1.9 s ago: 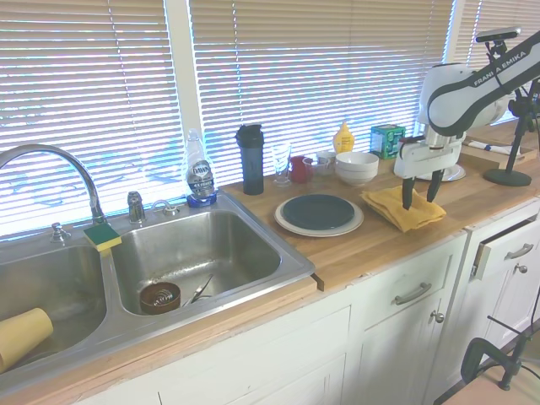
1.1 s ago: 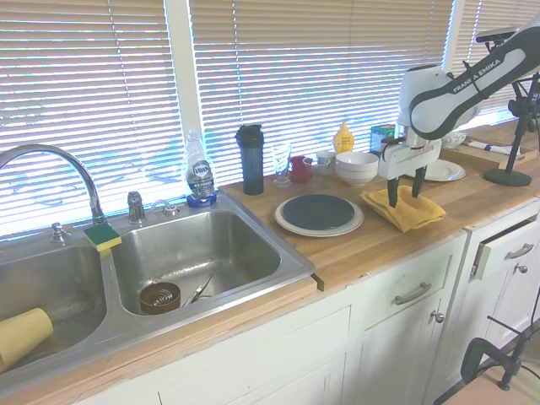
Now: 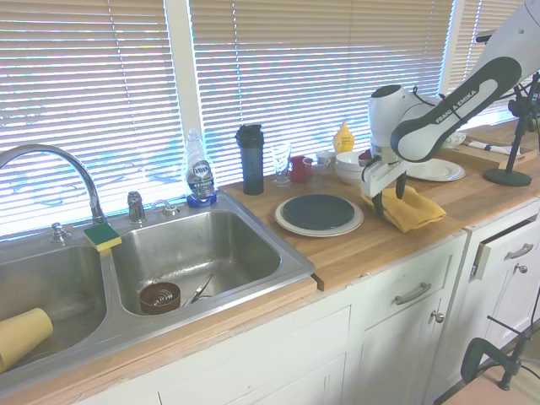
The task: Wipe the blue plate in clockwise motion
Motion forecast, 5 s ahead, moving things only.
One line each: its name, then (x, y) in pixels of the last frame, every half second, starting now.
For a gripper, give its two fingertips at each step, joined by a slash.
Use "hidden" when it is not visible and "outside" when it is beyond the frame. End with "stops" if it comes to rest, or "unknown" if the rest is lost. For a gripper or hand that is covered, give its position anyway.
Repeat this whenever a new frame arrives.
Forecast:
yellow cloth: (402, 208) (408, 206) (412, 205) (416, 204) (417, 204) (414, 204) (396, 197) (363, 180) (339, 195) (333, 209) (330, 214)
gripper: (397, 199)/(380, 214) (402, 197)/(385, 214) (406, 197)/(388, 214) (407, 201)/(392, 215) (406, 208)/(400, 213) (402, 212)/(402, 213) (387, 188)/(387, 189) (360, 165)/(359, 165) (334, 184)/(333, 184) (326, 203)/(326, 203) (321, 216)/(320, 216)

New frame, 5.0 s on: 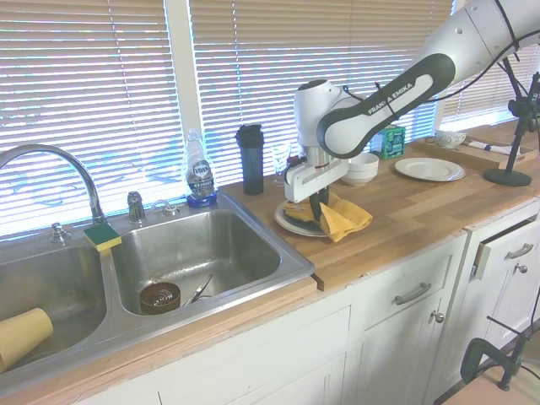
yellow cloth: (330, 214) (314, 211) (317, 200) (332, 199) (347, 209) (335, 219) (315, 214) (323, 203) (340, 201) (350, 210) (342, 212)
gripper: (321, 216)/(320, 216) (304, 211)/(304, 211) (306, 200)/(305, 200) (325, 198)/(325, 198) (338, 212)/(337, 212) (323, 221)/(323, 221) (303, 215)/(303, 215) (310, 201)/(309, 201) (331, 197)/(331, 198) (338, 211)/(338, 212) (332, 207)/(332, 207)

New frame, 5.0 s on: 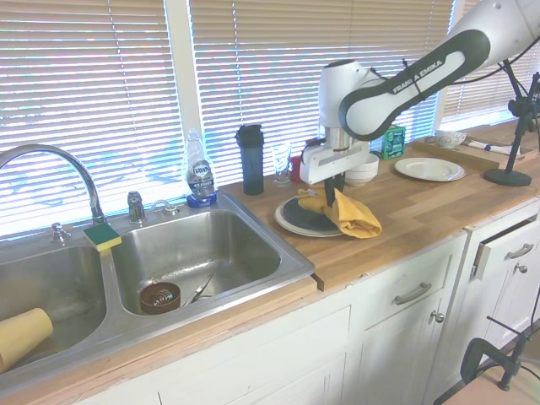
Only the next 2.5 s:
yellow cloth: (342, 212) (361, 181) (387, 177) (397, 177) (380, 183) (363, 189)
gripper: (332, 207)/(332, 207) (363, 168)/(362, 168) (392, 163)/(392, 163) (390, 174)/(390, 174) (357, 175)/(357, 175) (360, 184)/(360, 184)

